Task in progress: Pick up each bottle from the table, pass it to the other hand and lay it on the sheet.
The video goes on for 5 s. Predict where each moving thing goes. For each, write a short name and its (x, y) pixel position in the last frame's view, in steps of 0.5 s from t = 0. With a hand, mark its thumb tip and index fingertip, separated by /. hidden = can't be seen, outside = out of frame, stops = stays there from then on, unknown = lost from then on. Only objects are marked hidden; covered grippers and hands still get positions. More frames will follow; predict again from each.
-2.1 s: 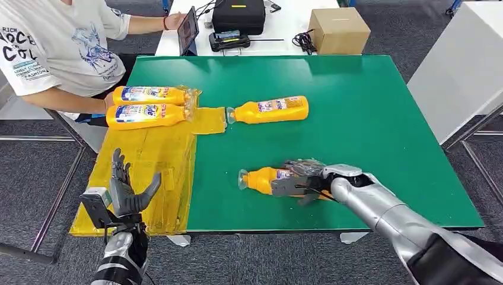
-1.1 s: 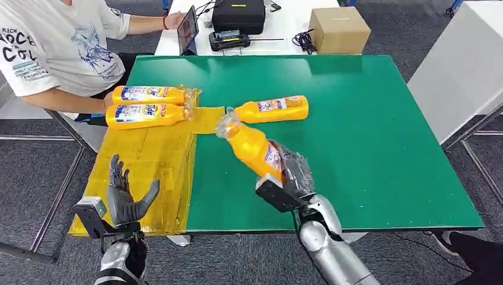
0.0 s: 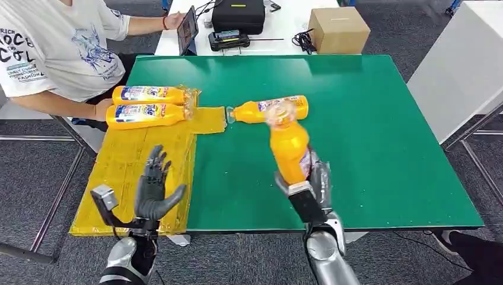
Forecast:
orange detergent bottle: (291, 148) (259, 161) (228, 174) (196, 187) (193, 191) (191, 190) (186, 180) (173, 180) (155, 170) (138, 159) (132, 156)
orange detergent bottle: (269, 110) (269, 110) (269, 110) (269, 110) (269, 110) (284, 146) (293, 178) (295, 187) stops
left robot hand: (184, 186)/(160, 146) (194, 190)/(174, 147) (204, 194)/(188, 149) (214, 198)/(202, 151) (211, 201)/(202, 158) (209, 198)/(199, 165) (198, 187)/(187, 157) (184, 179)/(169, 155) (165, 175)/(156, 147) (146, 170)/(143, 138) (141, 170)/(142, 137)
right robot hand: (277, 175)/(309, 148) (255, 187)/(277, 157) (233, 199)/(244, 166) (211, 211)/(212, 176) (207, 214)/(207, 178) (204, 215)/(207, 178) (208, 203)/(222, 151) (222, 179)/(244, 135) (240, 175)/(255, 128) (257, 170)/(267, 120) (267, 167)/(274, 116)
human hand on the left: (113, 100)/(112, 112) (113, 101)/(111, 113) (113, 102)/(111, 114) (112, 103)/(111, 115) (183, 93)/(197, 85) (242, 151)/(254, 143) (253, 189)/(266, 184) (243, 187)/(258, 182) (196, 148)/(203, 150) (149, 109)/(149, 118) (119, 88)/(116, 100)

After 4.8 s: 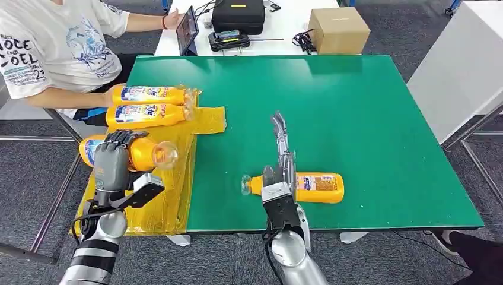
orange detergent bottle: (127, 153) (139, 161) (149, 168) (153, 175) (156, 176) (157, 177) (156, 175) (147, 152) (141, 138) stops
left robot hand: (135, 167)/(135, 133) (149, 175)/(153, 143) (161, 182)/(169, 153) (166, 189)/(174, 161) (173, 191)/(181, 155) (176, 192)/(183, 154) (160, 170)/(149, 135) (142, 163)/(104, 130) (142, 170)/(96, 137) (150, 174)/(108, 139) (157, 177)/(119, 141)
right robot hand: (267, 168)/(274, 116) (267, 166)/(273, 115) (266, 165)/(271, 115) (262, 165)/(265, 115) (258, 165)/(260, 118) (249, 165)/(251, 119) (232, 167)/(244, 123) (243, 174)/(260, 135) (261, 181)/(276, 148) (270, 188)/(283, 158) (276, 192)/(288, 161)
human hand on the left: (120, 86)/(116, 99) (117, 90)/(115, 102) (115, 94)/(114, 105) (115, 94)/(114, 105) (121, 88)/(116, 102) (117, 109)/(111, 123) (113, 139)/(110, 154) (109, 131)/(108, 147) (112, 109)/(109, 123) (121, 89)/(115, 103) (123, 85)/(116, 98)

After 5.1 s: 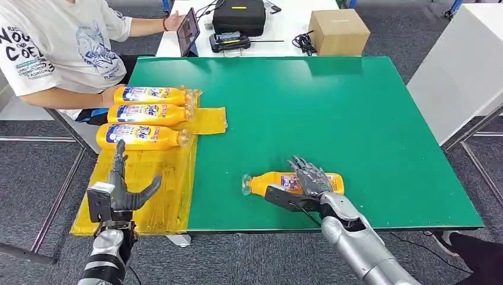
orange detergent bottle: (295, 187) (295, 183) (294, 180) (302, 163) (318, 143) (290, 151) (238, 161) (215, 172) (204, 177) (201, 180) (197, 179)
left robot hand: (159, 177)/(121, 141) (162, 176)/(125, 140) (164, 174)/(129, 139) (173, 175)/(140, 140) (188, 178)/(163, 140) (202, 183)/(186, 138) (216, 189)/(204, 139) (218, 192)/(209, 141) (215, 189)/(208, 142) (213, 186)/(206, 154) (211, 183)/(204, 153)
right robot hand: (277, 193)/(289, 161) (283, 194)/(291, 164) (287, 194)/(291, 165) (294, 181)/(309, 152) (306, 164)/(337, 137) (284, 172)/(309, 143) (243, 184)/(254, 148) (228, 198)/(228, 156) (219, 203)/(217, 161) (210, 205)/(207, 157) (206, 207)/(215, 163)

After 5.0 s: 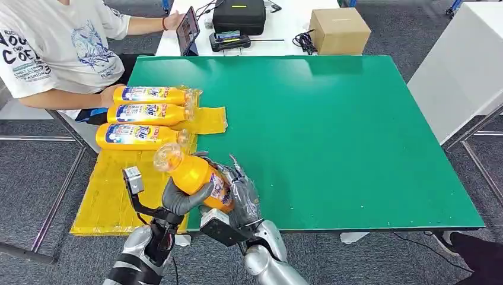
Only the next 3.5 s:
orange detergent bottle: (197, 179) (187, 179) (158, 162) (129, 141) (137, 155) (146, 171) (145, 178) (146, 178)
left robot hand: (211, 183)/(204, 153) (197, 178)/(188, 149) (178, 162)/(152, 136) (147, 159)/(148, 122) (150, 173)/(161, 139) (157, 187)/(170, 158) (157, 195)/(171, 166) (159, 194)/(173, 165)
right robot hand: (206, 207)/(215, 163) (222, 181)/(242, 139) (255, 171)/(262, 122) (273, 163)/(277, 108) (281, 161)/(284, 105) (286, 161)/(287, 105) (286, 162)/(284, 105) (284, 163)/(280, 107)
human hand on the left: (123, 85)/(116, 98) (123, 85)/(116, 98) (123, 85)/(116, 98) (123, 85)/(116, 98) (123, 85)/(116, 98) (123, 85)/(116, 98) (124, 78)/(119, 90) (125, 44)/(130, 51)

